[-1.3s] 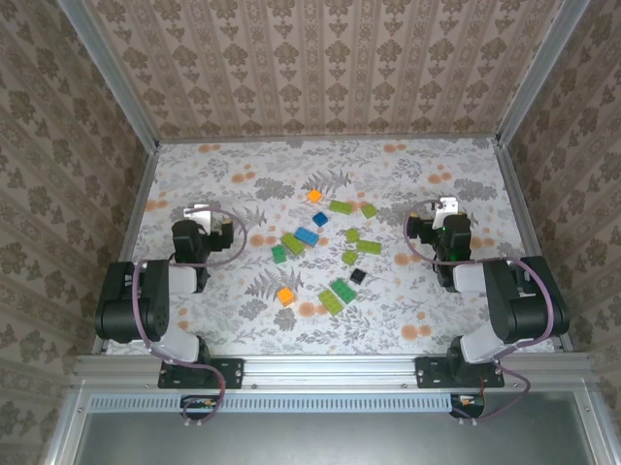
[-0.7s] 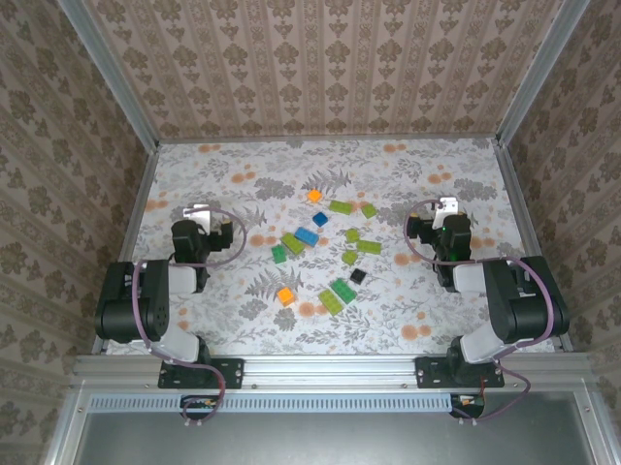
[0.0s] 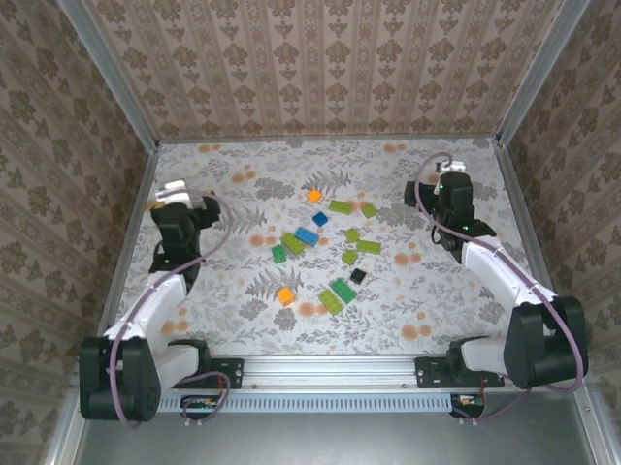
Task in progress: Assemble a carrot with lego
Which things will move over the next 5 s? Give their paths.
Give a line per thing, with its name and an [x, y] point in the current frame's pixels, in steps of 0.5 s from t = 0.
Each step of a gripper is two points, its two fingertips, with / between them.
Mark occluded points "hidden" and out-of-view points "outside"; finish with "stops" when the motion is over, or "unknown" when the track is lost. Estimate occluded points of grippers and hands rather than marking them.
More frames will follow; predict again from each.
robot's left gripper: [167, 203]/[203, 194] [158, 216]/[193, 202] [175, 239]/[207, 224] [170, 240]/[203, 224] [172, 240]/[204, 224] stops
robot's right gripper: [414, 185]/[447, 189] [337, 258]/[362, 246] [325, 295]/[345, 283] [323, 307]/[340, 295] [321, 310]/[336, 300] [322, 309]/[336, 299] [324, 309]/[338, 299] [324, 310]/[337, 300] [324, 307]/[336, 298] [322, 305]/[334, 297] [321, 302]/[330, 296]

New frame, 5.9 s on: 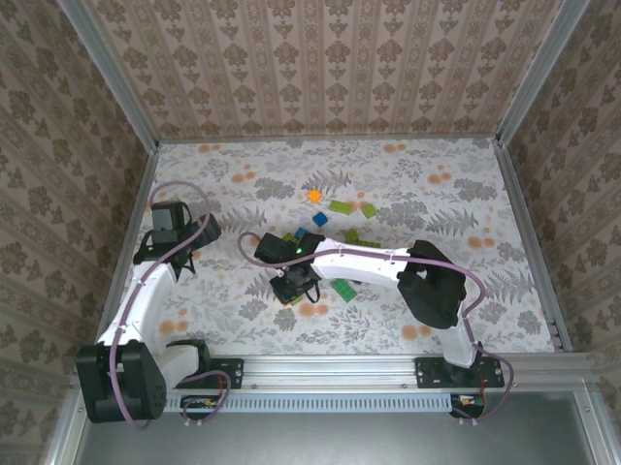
long lime green lego brick: [292, 294] [289, 294] [287, 294] [286, 295] [285, 295] [285, 295] [297, 299] [304, 300] [309, 301] stops
orange square lego brick: [285, 295] hidden hidden hidden hidden hidden hidden hidden hidden hidden [308, 307]
robot's right gripper: [285, 295]/[294, 289] [282, 295]/[291, 290] [281, 295]/[290, 290] [281, 297]/[290, 291] [281, 298]/[289, 292] [281, 299]/[290, 293] [287, 299]/[295, 292] [307, 306]/[314, 299] [302, 308]/[316, 293] [318, 285]/[337, 271] [333, 289]/[349, 278]

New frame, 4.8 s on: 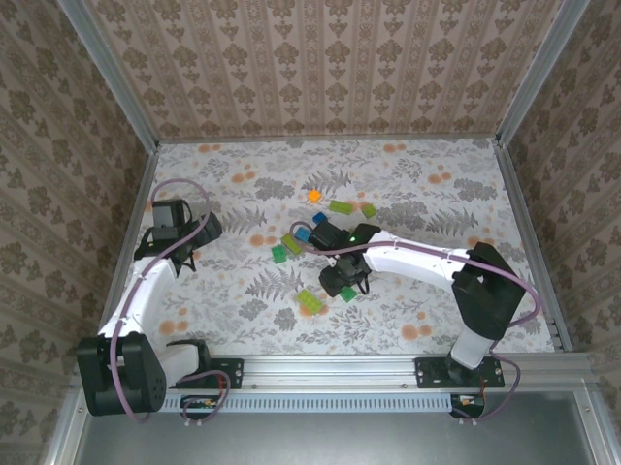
long dark green lego brick: [343, 291] [343, 291] [343, 291] [345, 291] [337, 289] [318, 291] [311, 297] stops
robot's right gripper: [333, 287]/[351, 274] [332, 290]/[348, 279] [336, 292]/[349, 283] [339, 293]/[348, 287] [332, 289]/[341, 282] [311, 298]/[319, 290] [306, 299]/[313, 291] stops

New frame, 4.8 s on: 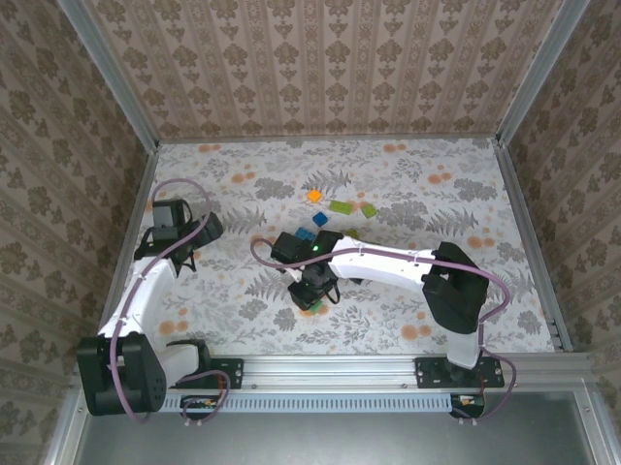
long lime green lego brick: [309, 301] [309, 301] [309, 301] [315, 299] [320, 298] stops
orange square lego brick: [308, 307] [308, 307] [308, 307] [314, 305] [318, 303] stops
long dark green lego brick: [309, 299] [309, 299] [309, 300] [315, 297] [320, 295] stops
robot's right gripper: [305, 303]/[313, 296] [305, 304]/[313, 297] [305, 306]/[313, 299] [306, 303]/[313, 296] [319, 296]/[327, 289] [318, 302]/[334, 288] [342, 275]/[363, 263] [351, 280]/[371, 268] [352, 280]/[364, 272] [353, 278]/[361, 273] [343, 281]/[351, 275]

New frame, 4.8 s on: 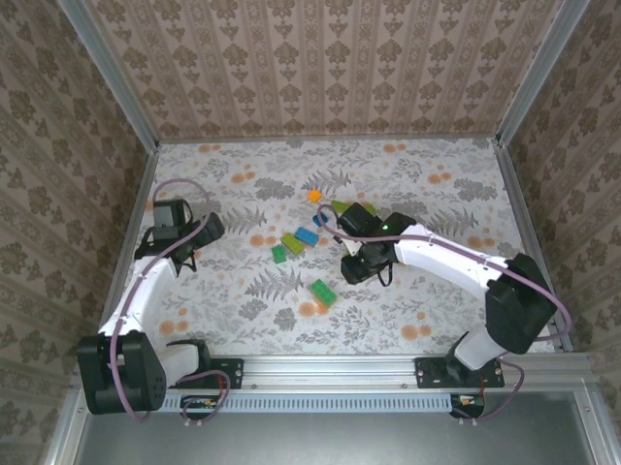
long lime green lego brick: [323, 296] [323, 296] [323, 296] [323, 296] [323, 296] [322, 296] [322, 296] [322, 296] [323, 295] [331, 286] [333, 284]
orange square lego brick: [321, 300] [321, 300] [321, 300] [321, 300] [321, 301] [320, 301] [320, 301] [320, 301] [321, 299] [329, 290] [331, 288]
long dark green lego brick: [323, 293] [323, 293] [323, 293] [323, 294] [323, 294] [322, 294] [322, 294] [322, 293] [323, 292] [331, 282] [333, 280]
robot's left gripper: [181, 240]/[213, 225] [182, 240]/[213, 225] [181, 240]/[213, 225] [181, 239]/[213, 225] [191, 237]/[223, 224] [221, 252]/[255, 250] [224, 271]/[261, 276] [225, 278]/[261, 284] stops
robot's right gripper: [350, 276]/[359, 271] [330, 287]/[338, 281] [321, 290]/[329, 283] [320, 292]/[328, 286] [316, 293]/[324, 287] [316, 292]/[324, 286] [316, 292]/[324, 286] [317, 294]/[324, 287] [315, 293]/[324, 286] [325, 279]/[333, 273] [326, 277]/[334, 271]

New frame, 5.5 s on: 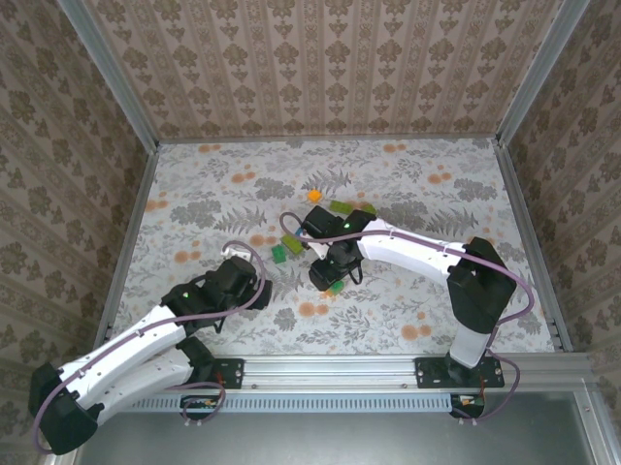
robot's right gripper: [321, 283]/[336, 271] [341, 249]/[363, 236] [371, 246]/[392, 234] [366, 252]/[384, 238] [362, 250]/[377, 236] [362, 250]/[376, 238] [361, 248]/[376, 236] [360, 249]/[375, 237] [360, 255]/[375, 243] stops

